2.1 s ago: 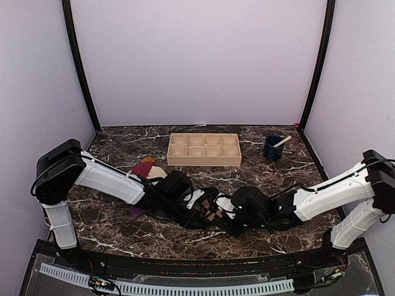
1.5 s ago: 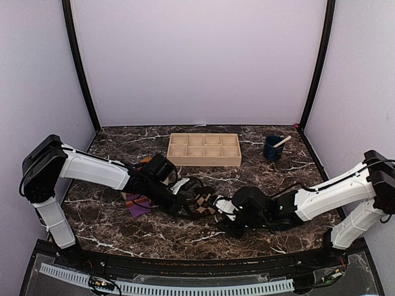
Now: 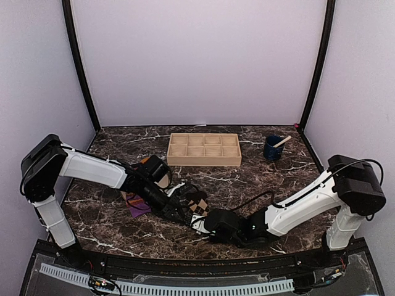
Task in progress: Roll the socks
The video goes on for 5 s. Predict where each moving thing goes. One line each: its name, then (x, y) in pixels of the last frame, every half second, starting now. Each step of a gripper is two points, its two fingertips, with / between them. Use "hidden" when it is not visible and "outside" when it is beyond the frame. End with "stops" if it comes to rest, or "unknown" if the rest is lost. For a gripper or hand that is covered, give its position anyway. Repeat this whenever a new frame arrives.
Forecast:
brown argyle sock: (196, 207) (196, 207) (195, 208) (193, 209) (188, 211) stops
robot's left gripper: (186, 223)/(187, 223) (186, 222)/(186, 222) (183, 219)/(185, 219) (179, 213)/(183, 213) (170, 210)/(175, 211) (169, 211)/(175, 212) (170, 218)/(177, 220) (173, 221)/(176, 222) (174, 223)/(174, 223) (173, 222)/(174, 222) (171, 221)/(171, 221)
robot's right gripper: (205, 223)/(208, 216) (205, 222)/(205, 222) (204, 224)/(204, 224) (201, 225)/(201, 225) (194, 221)/(194, 221) (192, 225)/(192, 225) (190, 224)/(190, 224) (191, 225)/(191, 225) (191, 228)/(192, 223) (197, 226)/(200, 216) (191, 229)/(193, 218)

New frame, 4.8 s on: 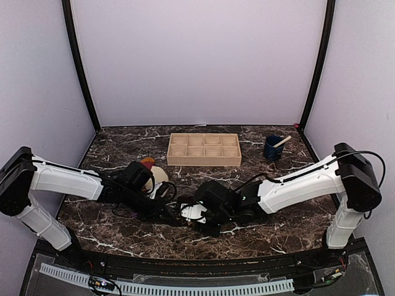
robot's left gripper: (171, 221)/(172, 220) (171, 223)/(172, 223) (171, 223)/(172, 222) (171, 223)/(172, 222) (171, 224)/(171, 223) (161, 213)/(169, 209) (156, 213)/(161, 211) (163, 217)/(168, 218) (165, 217)/(171, 219) (171, 217)/(177, 220) (173, 218)/(180, 222)
robot's right gripper: (193, 230)/(196, 219) (189, 228)/(190, 217) (188, 230)/(189, 223) (188, 230)/(189, 227) (188, 228)/(188, 228) (182, 222)/(182, 221) (187, 229)/(187, 229) (186, 228)/(186, 228) (186, 225)/(186, 225) stops

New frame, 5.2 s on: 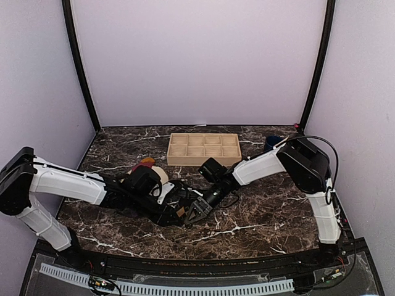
robot's left gripper: (173, 217)/(180, 222) (170, 209)/(177, 213) (166, 214)/(174, 219) (168, 216)/(174, 221) (173, 220)/(173, 220) (174, 221)/(175, 221) (176, 220)/(177, 221) stops
robot's right gripper: (186, 223)/(186, 223) (187, 223)/(187, 223) (188, 222)/(188, 222) (188, 223)/(188, 223) (188, 223)/(188, 223) (188, 222)/(189, 222) (191, 219)/(193, 220) (197, 216)/(199, 216) (205, 211)/(209, 209) (200, 220)/(205, 212) (189, 228)/(192, 217)

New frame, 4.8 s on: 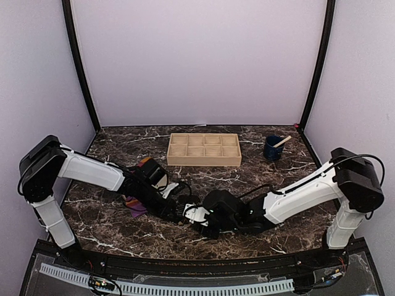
brown argyle sock: (188, 210) (188, 210) (188, 210) (187, 211) (186, 213) (186, 214) (186, 217) (186, 219) stops
robot's left gripper: (178, 220)/(179, 220) (178, 221)/(179, 221) (178, 222)/(179, 222) (177, 222)/(178, 222) (165, 215)/(173, 216) (158, 207)/(165, 209) (167, 210)/(174, 214) (173, 214)/(179, 221) (180, 226)/(185, 235) (180, 227)/(185, 236) (182, 229)/(185, 233)
robot's right gripper: (191, 227)/(194, 216) (190, 229)/(193, 218) (190, 228)/(191, 221) (190, 223)/(191, 222) (190, 222)/(190, 221) (189, 222)/(189, 221) (190, 226)/(190, 226) (192, 231)/(192, 231) stops

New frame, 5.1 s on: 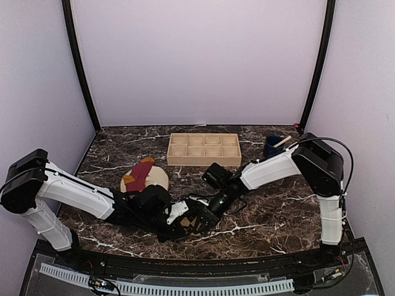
robot's left gripper: (184, 231)/(185, 233) (186, 235)/(186, 236) (184, 231)/(184, 232) (184, 233)/(184, 233) (184, 233)/(184, 233) (183, 234)/(184, 234) (183, 235)/(184, 235) (183, 235)/(184, 235) (183, 235)/(184, 235) (182, 233)/(183, 233) (174, 221)/(178, 222)
robot's right gripper: (195, 233)/(195, 233) (196, 234)/(198, 233) (200, 230)/(202, 229) (206, 223)/(208, 220) (204, 227)/(207, 221) (198, 237)/(201, 224) (198, 241)/(200, 228) (197, 239)/(198, 230) (197, 239)/(197, 233) (195, 236)/(195, 233) (194, 234)/(194, 232)

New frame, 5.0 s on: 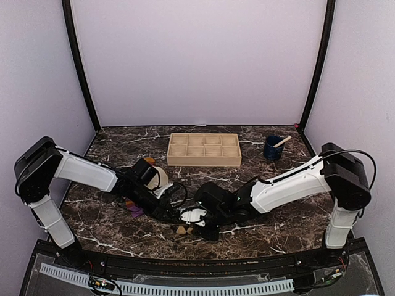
robot's left gripper: (173, 220)/(178, 221) (165, 207)/(171, 210) (170, 213)/(175, 219) (178, 218)/(183, 228) (181, 224)/(185, 234) (185, 230)/(185, 232) stops
robot's right gripper: (194, 233)/(194, 232) (193, 233)/(194, 232) (194, 232)/(194, 231) (194, 233)/(194, 232) (195, 233)/(196, 233) (196, 233)/(196, 233) (197, 233)/(199, 231) (202, 228)/(205, 226) (212, 221)/(216, 218) (210, 219)/(215, 211) (196, 237)/(200, 224)

